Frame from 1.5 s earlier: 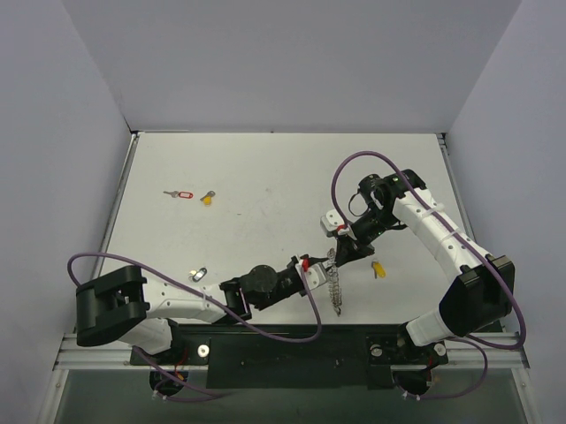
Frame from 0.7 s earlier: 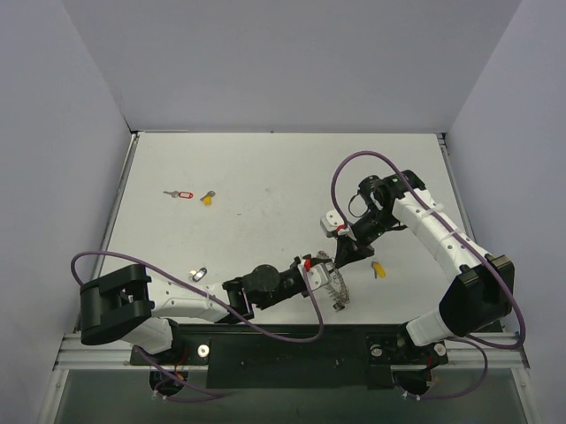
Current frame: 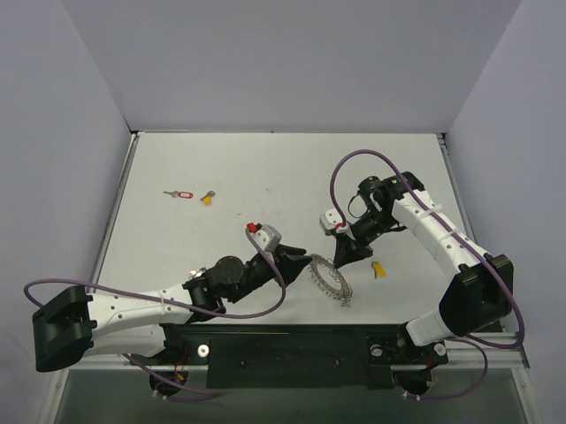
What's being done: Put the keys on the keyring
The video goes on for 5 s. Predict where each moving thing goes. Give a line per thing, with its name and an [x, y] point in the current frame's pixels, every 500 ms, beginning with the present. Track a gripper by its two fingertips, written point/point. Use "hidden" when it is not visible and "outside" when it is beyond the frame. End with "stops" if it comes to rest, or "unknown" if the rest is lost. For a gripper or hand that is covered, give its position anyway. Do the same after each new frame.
large metal keyring with small rings: [330, 279] [331, 279] [332, 279] [333, 279] [334, 276] [323, 291] [317, 286] [321, 282] [320, 279] [313, 279] [313, 282]
robot's left gripper: [305, 251]/[312, 257] [321, 270]/[326, 274] [325, 270]/[331, 274] [331, 268]/[334, 271] [333, 269]/[333, 269] [328, 274]/[328, 274] [321, 272]/[321, 272] [322, 269]/[322, 269] [316, 263]/[316, 263] [312, 261]/[312, 261] [315, 268]/[315, 268]

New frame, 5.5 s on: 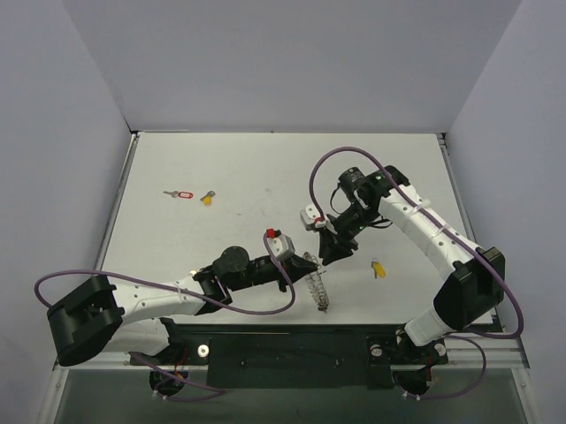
large metal keyring with small rings: [316, 281] [317, 270] [312, 276] [311, 269] [309, 269] [303, 266] stops
robot's left gripper: [317, 266]/[317, 266] [319, 259]/[319, 259] [316, 261]/[316, 261] [311, 255]/[311, 255] [311, 253]/[311, 253] [307, 246]/[307, 246] stops
robot's right gripper: [323, 264]/[320, 258] [335, 245]/[331, 233] [328, 253]/[323, 244] [326, 256]/[322, 249] [317, 259]/[314, 250] [311, 257]/[310, 252] [311, 255]/[310, 253] [309, 252]/[309, 245] [309, 253]/[309, 248] stops

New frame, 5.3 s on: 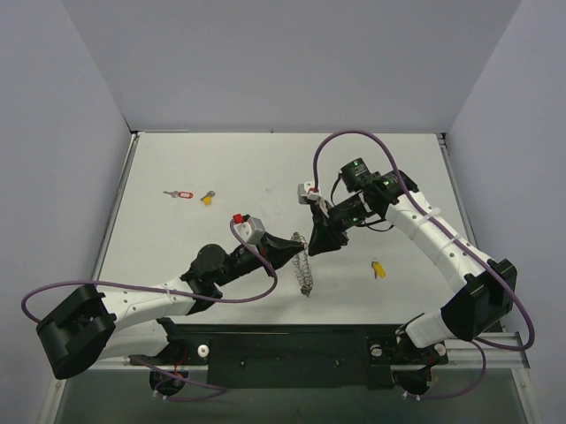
large metal keyring with small rings: [302, 263] [300, 263] [299, 263] [298, 263] [299, 263] [296, 262] [296, 263] [296, 265] [297, 265] [299, 264] [319, 267]
robot's left gripper: [303, 245]/[303, 245] [302, 246]/[302, 246] [299, 247]/[299, 247] [297, 247]/[297, 247] [297, 247]/[297, 247] [296, 246]/[296, 246] [296, 246]/[296, 246] [295, 247]/[295, 247] [295, 247]/[295, 247] [295, 247]/[295, 248] [291, 247]/[297, 258]
robot's right gripper: [309, 254]/[308, 250] [307, 252]/[307, 250] [306, 256]/[305, 252] [305, 258]/[304, 254] [305, 257]/[304, 252] [308, 262]/[307, 259] [308, 264]/[306, 258] [306, 262]/[304, 256] [304, 260]/[303, 258] [306, 256]/[306, 254] [324, 256]/[324, 254]

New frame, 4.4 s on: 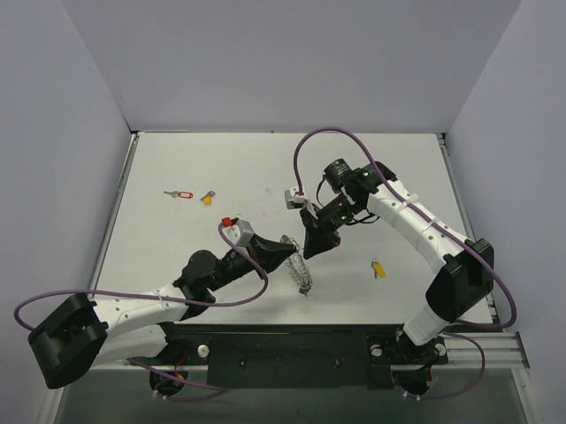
large metal keyring with small rings: [296, 264] [319, 267] [320, 269] [324, 274] [328, 281] [326, 280] [324, 276] stops
robot's left gripper: [295, 247]/[295, 247] [290, 247]/[297, 257] [307, 251]/[309, 259] [314, 251]/[315, 256] [322, 259]/[323, 266] [321, 259]/[323, 266] [320, 261]/[322, 269] [310, 250]/[316, 263] [315, 263]/[315, 264] [316, 263]/[318, 269] [321, 260]/[323, 266]
robot's right gripper: [305, 257]/[304, 255] [322, 255]/[322, 253] [330, 262]/[330, 260] [330, 264]/[330, 262] [332, 269]/[332, 267] [332, 270]/[332, 268] [330, 267]/[329, 265] stops

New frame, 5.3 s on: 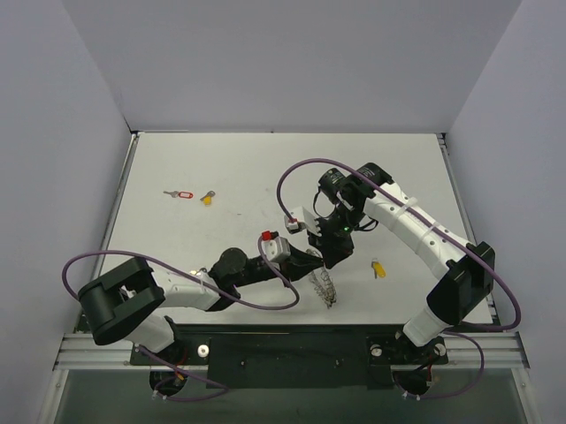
robot's right gripper: [327, 268]/[327, 266] [330, 269]/[328, 258] [341, 273]/[332, 254] [336, 271]/[329, 257] [329, 265]/[325, 254] [323, 265]/[320, 259] [321, 264]/[320, 260] [321, 263]/[320, 260] [320, 265]/[319, 263] stops

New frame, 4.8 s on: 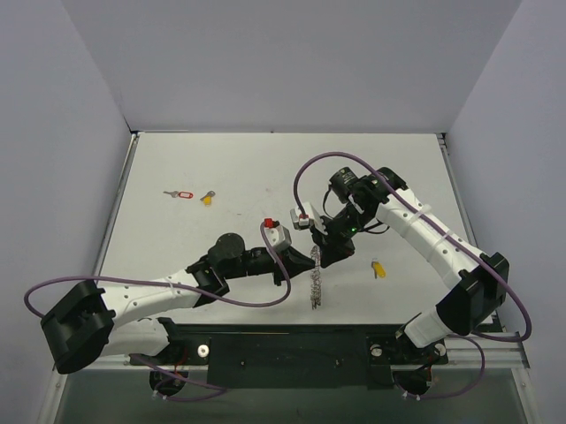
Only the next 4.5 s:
large metal keyring with small rings: [316, 276] [316, 277] [316, 277] [310, 275] [308, 272] [310, 270] [311, 268] [310, 268] stops
robot's left gripper: [314, 263]/[315, 265] [316, 260]/[317, 262] [317, 263]/[317, 264] [311, 264]/[311, 264] [308, 254]/[308, 254] stops
robot's right gripper: [322, 266]/[322, 264] [323, 267]/[322, 265] [323, 267]/[323, 265] [327, 266]/[323, 254] [324, 258]/[319, 247] [315, 255]/[312, 245] [310, 256]/[308, 250] stops

